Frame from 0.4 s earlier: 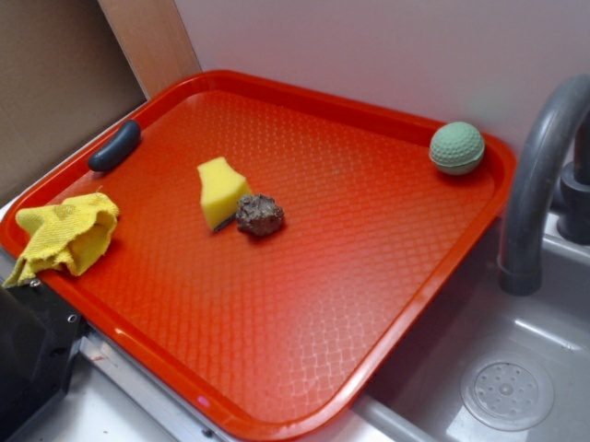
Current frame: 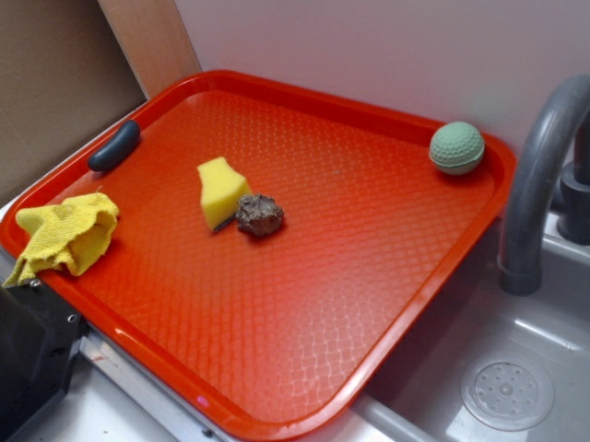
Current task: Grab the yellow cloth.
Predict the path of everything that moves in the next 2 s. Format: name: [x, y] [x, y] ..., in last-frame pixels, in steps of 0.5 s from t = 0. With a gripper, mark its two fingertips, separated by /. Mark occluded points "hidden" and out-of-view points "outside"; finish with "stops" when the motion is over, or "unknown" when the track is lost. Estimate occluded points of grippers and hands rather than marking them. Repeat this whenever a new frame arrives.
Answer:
yellow cloth: [65, 236] [65, 236] [65, 236] [58, 236] [46, 194]
robot's right gripper: outside [43, 93]/[75, 113] [60, 189]/[86, 218] [77, 218]/[98, 240] [58, 189]/[72, 200]

